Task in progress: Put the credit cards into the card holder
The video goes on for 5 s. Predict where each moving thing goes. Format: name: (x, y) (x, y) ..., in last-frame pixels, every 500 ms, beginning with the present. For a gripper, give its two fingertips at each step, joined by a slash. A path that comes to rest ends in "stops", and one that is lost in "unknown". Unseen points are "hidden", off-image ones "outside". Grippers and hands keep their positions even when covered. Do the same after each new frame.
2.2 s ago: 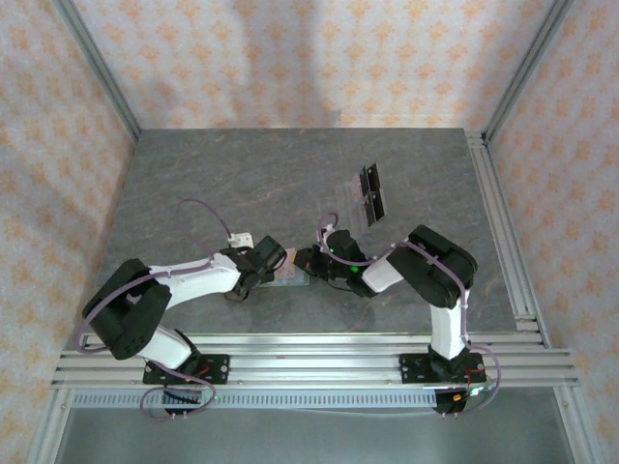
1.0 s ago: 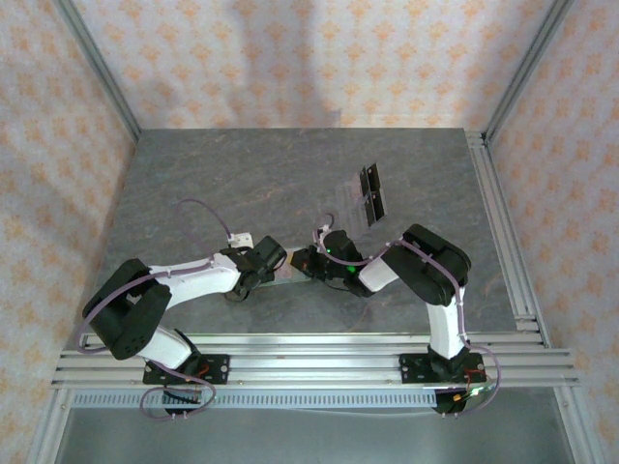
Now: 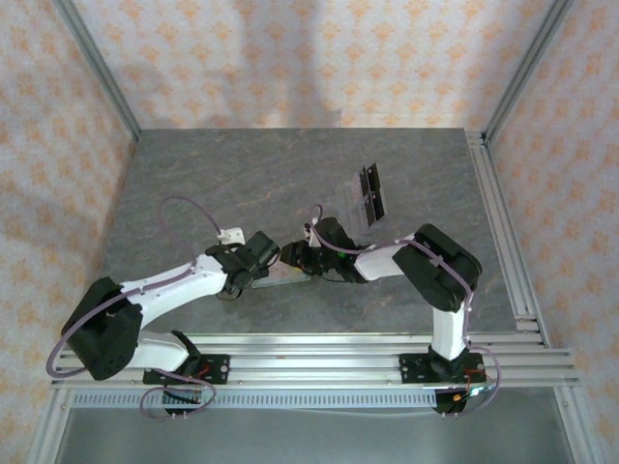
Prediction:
green card holder: (280, 267) (280, 267) (280, 267) (280, 267) (279, 267) (279, 267) (283, 267) (290, 266) stops
robot's left gripper: (218, 270)/(253, 262) (206, 279)/(240, 271) (205, 283)/(238, 274) (205, 283)/(239, 275) (205, 283)/(239, 275) (206, 283)/(239, 275) (207, 280)/(241, 272) (209, 279)/(242, 270) (215, 277)/(248, 269) stops
robot's right gripper: (279, 258)/(288, 262) (290, 252)/(293, 252) (297, 261)/(298, 261) (292, 261)/(292, 261) (284, 261)/(284, 261) (276, 262)/(277, 262) (287, 266)/(289, 266) (306, 264)/(307, 264) (298, 254)/(299, 253) (294, 261)/(295, 261) (285, 265)/(286, 265)

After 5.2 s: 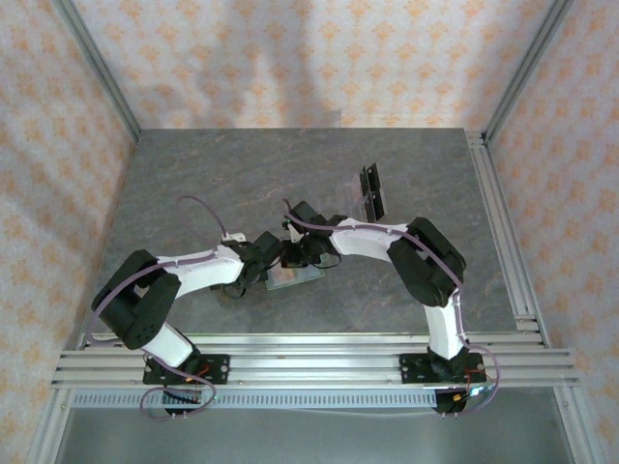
robot's left gripper: (218, 276)/(251, 269) (218, 276)/(251, 269) (218, 275)/(251, 269) (218, 275)/(251, 269) (218, 275)/(251, 269) (218, 275)/(251, 269) (218, 275)/(251, 269) (218, 274)/(251, 268) (221, 272)/(255, 266) (222, 271)/(256, 265) (234, 262)/(268, 255)
robot's right gripper: (284, 264)/(284, 264) (289, 251)/(290, 251) (293, 256)/(293, 256) (293, 258)/(294, 258) (295, 263)/(295, 263) (292, 265)/(292, 265) (301, 267)/(301, 267) (305, 268)/(305, 268) (301, 263)/(301, 263) (296, 268)/(296, 268) (302, 258)/(311, 258)

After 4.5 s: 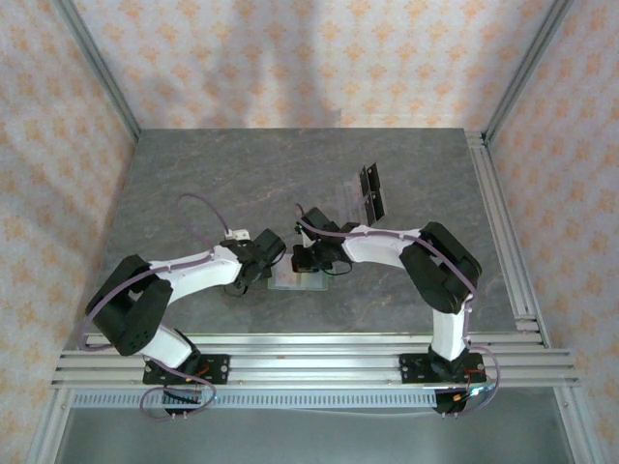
green card holder: (298, 272) (298, 272) (298, 272) (298, 272) (298, 272) (299, 271) (302, 271) (307, 271) (311, 271) stops
robot's left gripper: (222, 271)/(256, 265) (234, 262)/(268, 255) (250, 263)/(282, 257) (257, 263)/(289, 257) (260, 264)/(291, 258) (266, 265)/(297, 260) (276, 264)/(307, 259) (285, 255)/(315, 250) (305, 261)/(336, 258) (305, 254)/(336, 251) (322, 255)/(352, 251)
robot's right gripper: (296, 268)/(296, 268) (302, 258)/(311, 258) (324, 256)/(338, 256) (331, 262)/(342, 262) (339, 263)/(339, 263) (338, 262)/(338, 262) (337, 262)/(337, 262) (335, 262)/(336, 262) (345, 263)/(345, 263) (340, 253)/(351, 254) (363, 252)/(376, 255)

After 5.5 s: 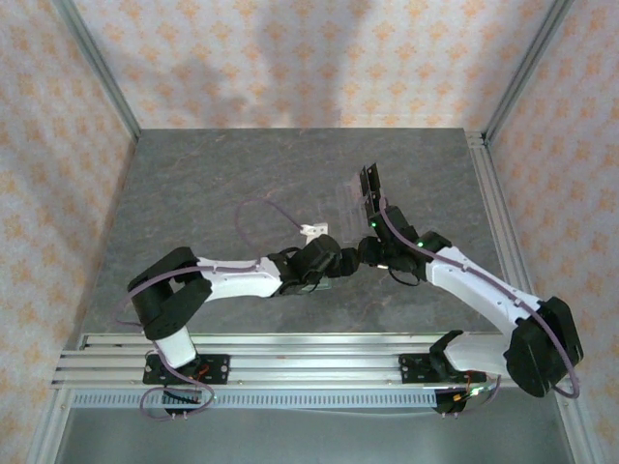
robot's left gripper: (322, 258)/(353, 256) (295, 231)/(330, 227) (246, 260)/(282, 256) (249, 268)/(284, 266) (264, 271)/(299, 273) (271, 268)/(305, 270) (273, 274)/(307, 277) stops
robot's right gripper: (363, 252)/(377, 255) (349, 250)/(362, 252) (312, 256)/(321, 256) (307, 255)/(315, 255) (316, 260)/(324, 260) (316, 259)/(323, 260) (316, 259)/(323, 260) (317, 259)/(324, 260) (329, 245)/(340, 246) (336, 254)/(346, 254) (338, 258)/(345, 258)

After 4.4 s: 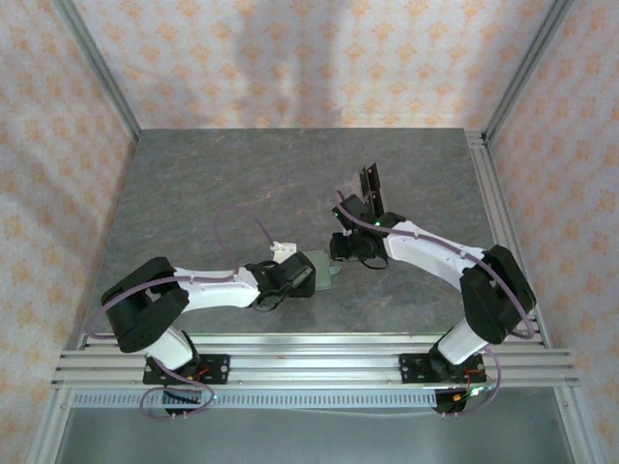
robot's right gripper: (336, 252)/(346, 252) (338, 257)/(345, 257) (340, 259)/(342, 258) stops

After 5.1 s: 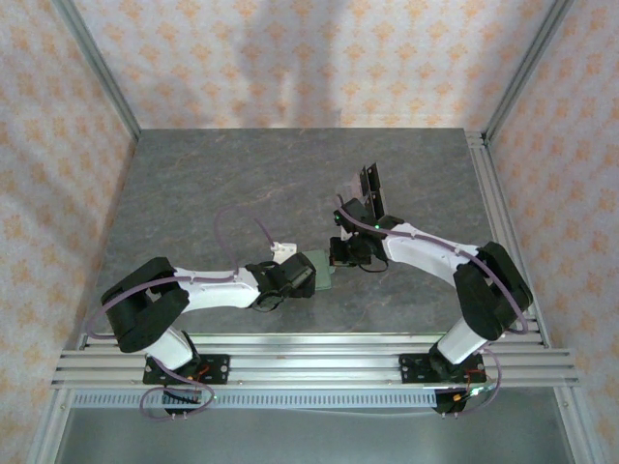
robot's right gripper: (335, 260)/(335, 260) (331, 260)/(331, 260) (328, 260)/(328, 260) (323, 260)/(323, 260) (320, 263)/(320, 263) (318, 263)/(318, 263) (318, 264)/(318, 264) stops

